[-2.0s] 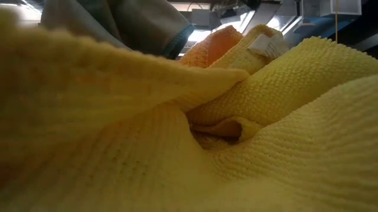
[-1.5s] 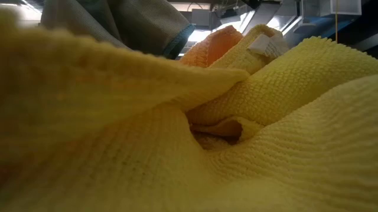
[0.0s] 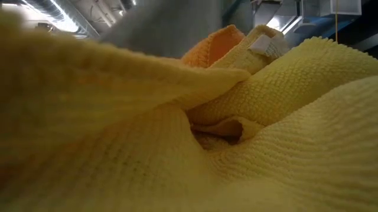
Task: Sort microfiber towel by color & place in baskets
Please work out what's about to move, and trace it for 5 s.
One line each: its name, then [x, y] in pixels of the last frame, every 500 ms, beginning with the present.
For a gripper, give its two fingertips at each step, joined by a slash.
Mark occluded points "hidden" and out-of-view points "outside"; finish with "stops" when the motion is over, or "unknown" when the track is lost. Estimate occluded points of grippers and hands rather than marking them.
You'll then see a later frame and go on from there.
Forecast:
gray towel with blue trim: [174, 26] [210, 26] [245, 26] hidden hidden hidden hidden hidden hidden hidden hidden
robot's left gripper: outside outside [244, 7]/[244, 7] [249, 64]/[250, 63] [242, 70]/[248, 65] [214, 41]/[220, 33] [190, 3]/outside outside outside [121, 5]/outside [121, 5]/outside
robot's right gripper: outside outside outside outside outside outside outside outside/[251, 17] [260, 41]/[232, 58] [263, 101]/[233, 110] [260, 115]/[243, 119]

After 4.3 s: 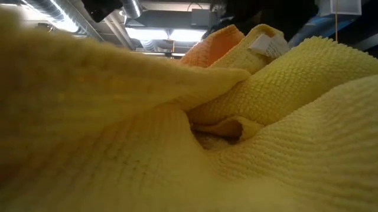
orange towel: [210, 56] [214, 58] [212, 57] [180, 40] [129, 25] [112, 30] [111, 53] hidden hidden hidden hidden
robot's left gripper: [121, 5]/outside [121, 5]/outside [121, 5]/outside outside outside outside outside outside outside outside [139, 28]/[134, 22]
robot's right gripper: [257, 68]/[228, 82] [266, 114]/[238, 121] [245, 100]/[244, 100] [181, 12]/[180, 12] outside outside [119, 47]/[119, 47] [119, 68]/[121, 69] [122, 56]/[128, 58] [167, 8]/[169, 14] [212, 4]/[209, 12]

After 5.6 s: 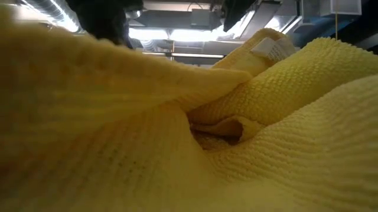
robot's left gripper: [141, 68]/[141, 69] [142, 73]/[143, 74] [139, 77]/[139, 77] [141, 75]/[141, 75] [138, 47]/[138, 47] [102, 67]/[102, 67] [98, 72]/[100, 72] [110, 51]/[113, 49] [90, 24]/[86, 8] [52, 12]/outside [1, 46]/outside
robot's right gripper: [230, 23]/[224, 32] [247, 32]/[241, 41] [252, 38]/[246, 46] [249, 36]/[243, 45] [249, 36]/[243, 45] [242, 31]/[238, 41] [247, 15]/[239, 31] outside/[244, 16] stops

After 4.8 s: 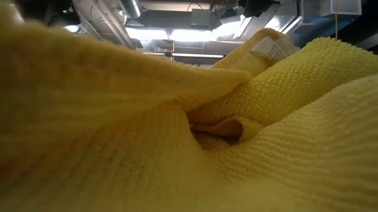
orange towel: hidden hidden hidden hidden [133, 30] [119, 28] [108, 28] hidden hidden hidden hidden
robot's left gripper: [32, 29]/outside outside outside outside outside outside outside [95, 50]/[95, 50] [84, 71]/[84, 71] [90, 70]/[91, 71] [95, 57]/[95, 56]
robot's right gripper: outside/[245, 16] outside/[245, 16] outside/[245, 16] outside/[244, 15] outside/[239, 11] outside/[234, 15] [218, 5]/[208, 24] [177, 21]/[172, 37] [150, 59]/[149, 69] [137, 104]/[139, 101] [136, 106]/[136, 106]

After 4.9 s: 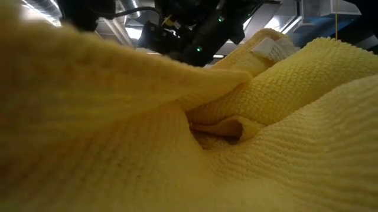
yellow towel: [83, 85] [86, 85] [151, 26] [331, 3] [375, 19] hidden hidden hidden hidden hidden hidden
yellow towel with white tag: [266, 83] [268, 84] [251, 79] [242, 90] [242, 90] [242, 90] [242, 90] [242, 90] [242, 90] stops
robot's left gripper: [93, 61]/[94, 60] [97, 46]/[96, 43] [122, 32]/[123, 26] [143, 9]/outside [167, 3]/outside [192, 14]/[195, 1] [193, 16]/[196, 2] outside outside [124, 67]/[136, 52] [118, 118]/[130, 111]
robot's right gripper: [138, 109]/[138, 108] [151, 53]/[150, 54] outside outside outside outside outside outside outside outside outside

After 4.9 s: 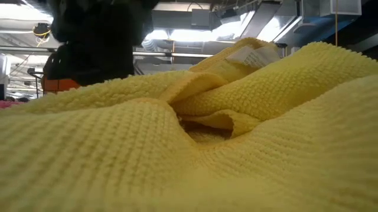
yellow towel with white tag: [240, 90] [236, 81] [242, 68] [270, 51] [272, 49] [286, 43] [328, 35] [360, 39] [373, 57] hidden hidden
robot's left gripper: [118, 112]/[130, 104] [158, 93]/[159, 92] [215, 18]/[215, 18] outside outside outside outside outside stops

